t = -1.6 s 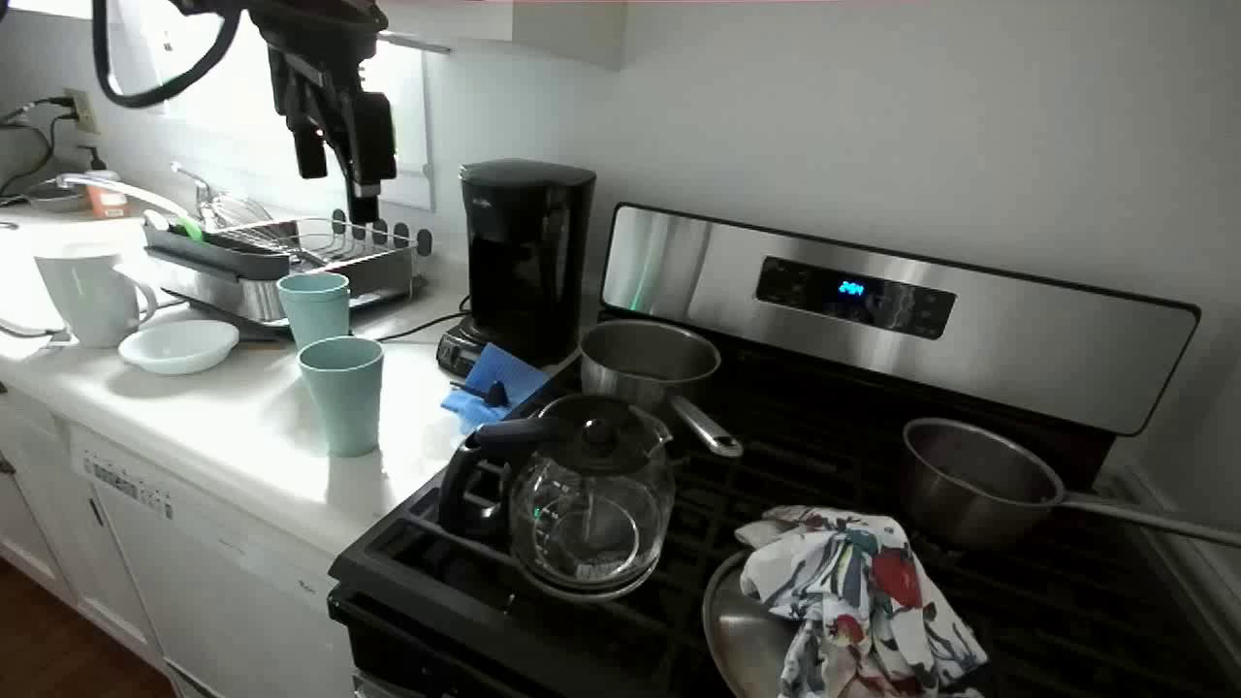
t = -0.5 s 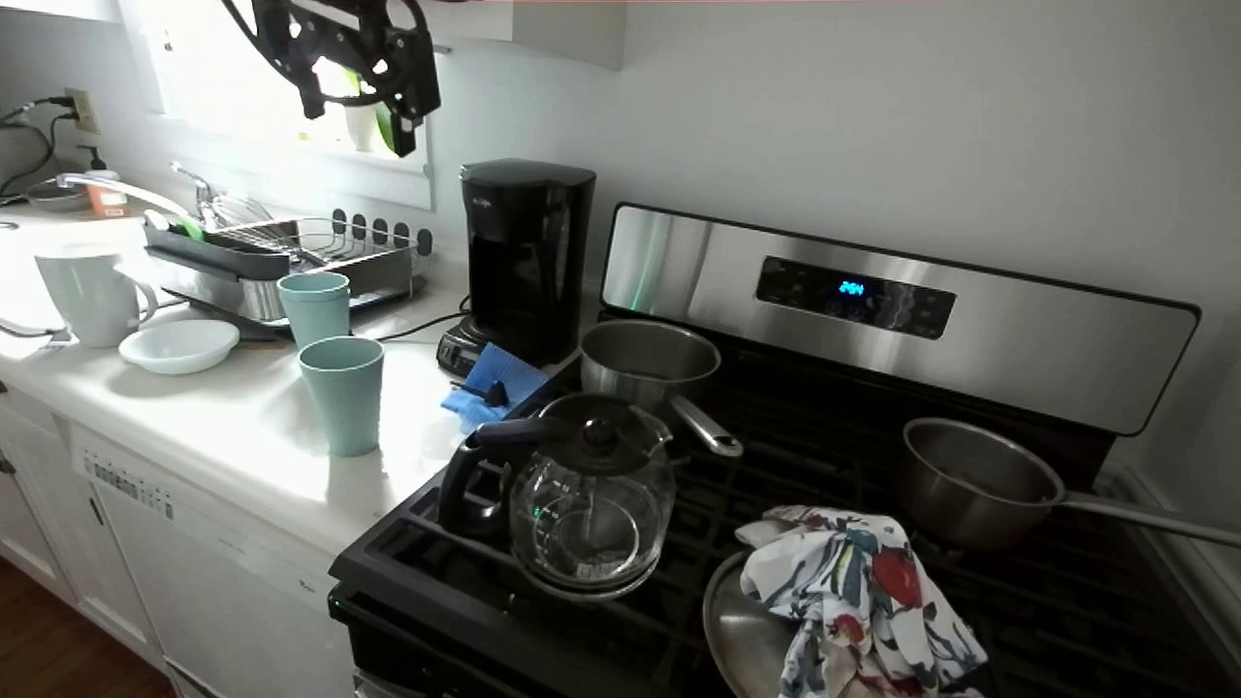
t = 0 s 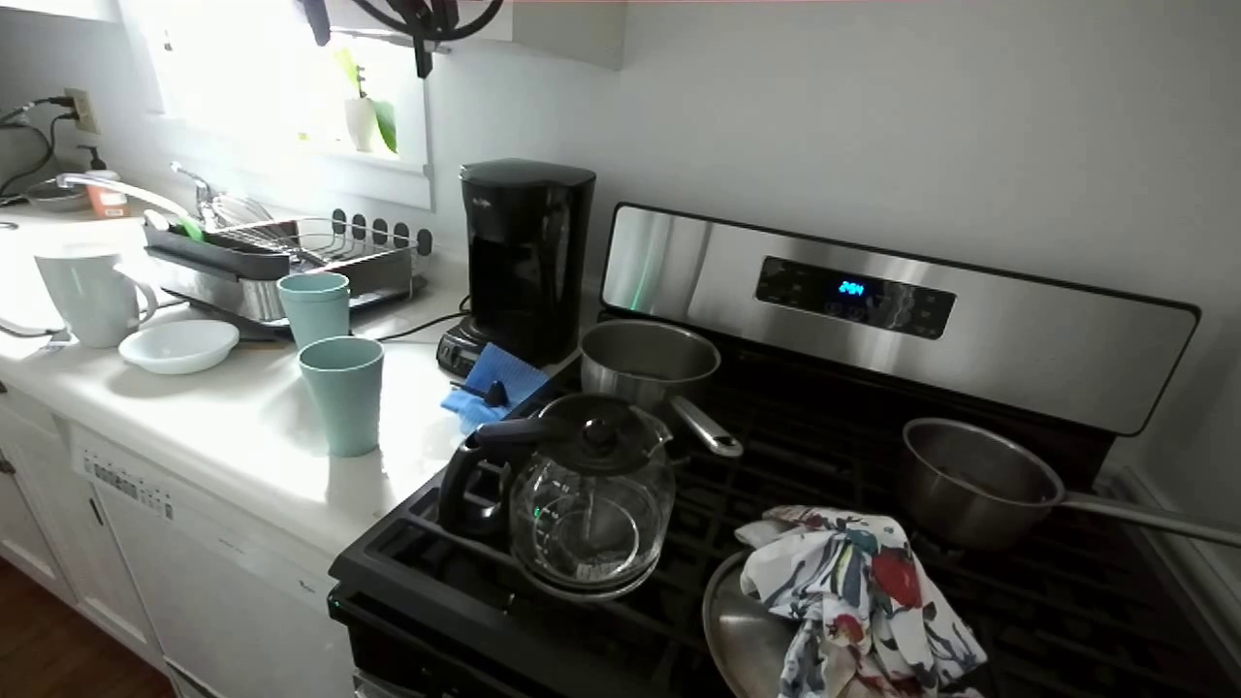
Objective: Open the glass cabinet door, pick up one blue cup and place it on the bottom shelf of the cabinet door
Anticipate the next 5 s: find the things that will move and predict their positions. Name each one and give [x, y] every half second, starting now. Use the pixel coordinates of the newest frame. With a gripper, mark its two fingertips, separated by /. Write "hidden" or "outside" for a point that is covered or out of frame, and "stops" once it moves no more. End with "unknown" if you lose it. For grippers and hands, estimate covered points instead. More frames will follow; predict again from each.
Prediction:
gripper: [422, 73]/[329, 44] [425, 58]/[332, 31] [448, 17]/outside outside outside outside outside outside outside outside outside

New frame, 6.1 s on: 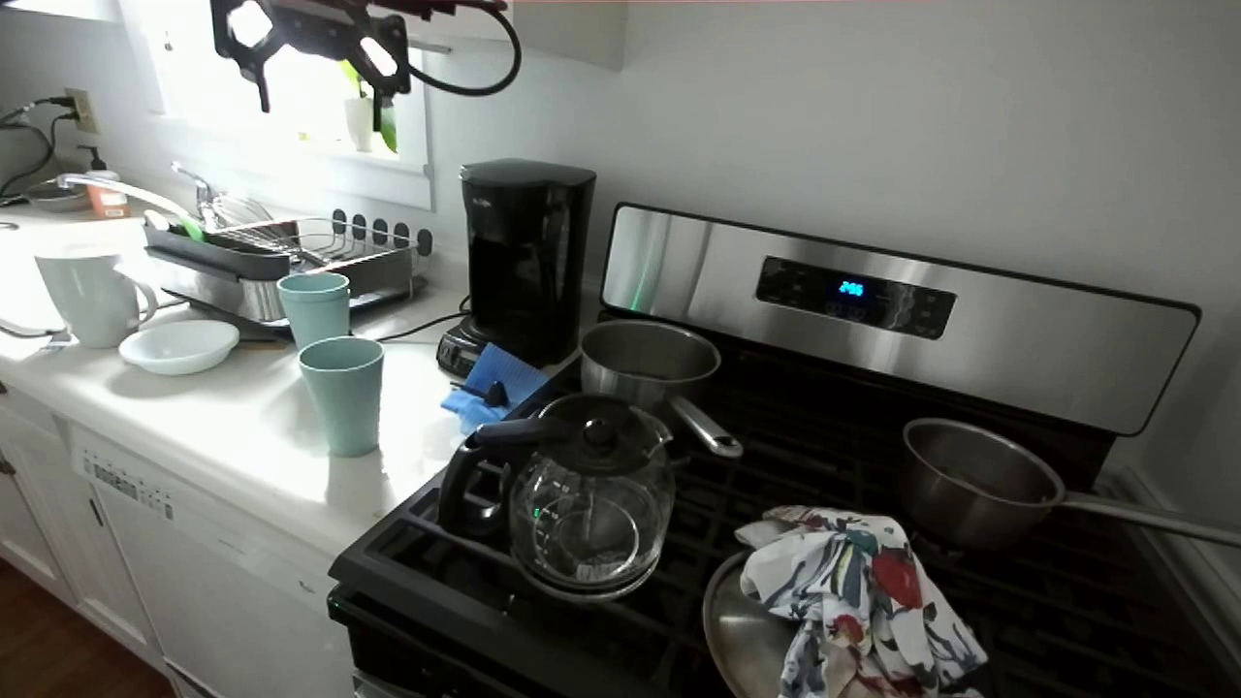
light blue cup: [343, 396] [343, 396] [343, 396] [343, 396] [343, 396] [343, 396] [350, 395] [352, 364] [336, 276] [317, 141] [306, 65]
gripper: [371, 127]/[269, 108] [392, 153]/[295, 141] [395, 213]/[305, 196] [395, 299]/[313, 281] [390, 359]/[313, 341] [406, 377]/[345, 365] [391, 387]/[368, 382] [396, 363]/[393, 363] [384, 288]/[381, 287] [351, 107]/[347, 107] [340, 21]/[336, 21]

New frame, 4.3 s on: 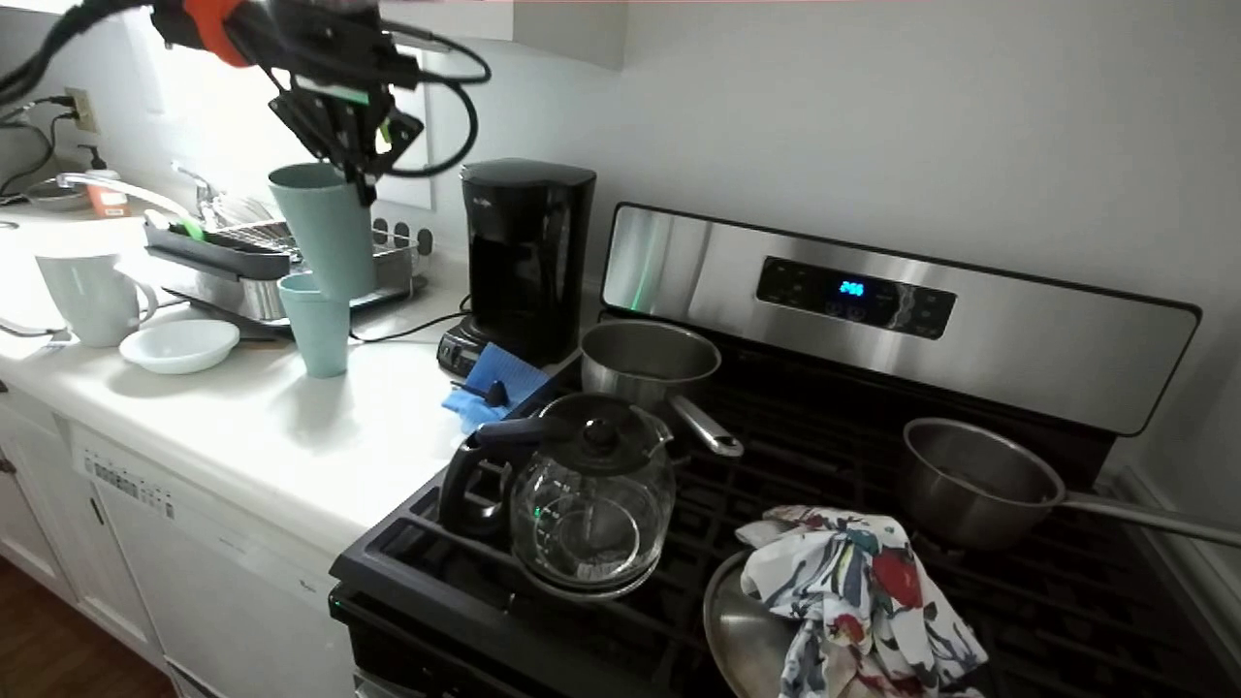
light blue cup: [328, 229] [306, 56] [306, 76] hidden hidden hidden hidden hidden hidden hidden hidden
gripper: [366, 202]/[362, 202] [336, 1]/[332, 0] [343, 28]/[339, 28] outside outside outside outside outside outside outside outside

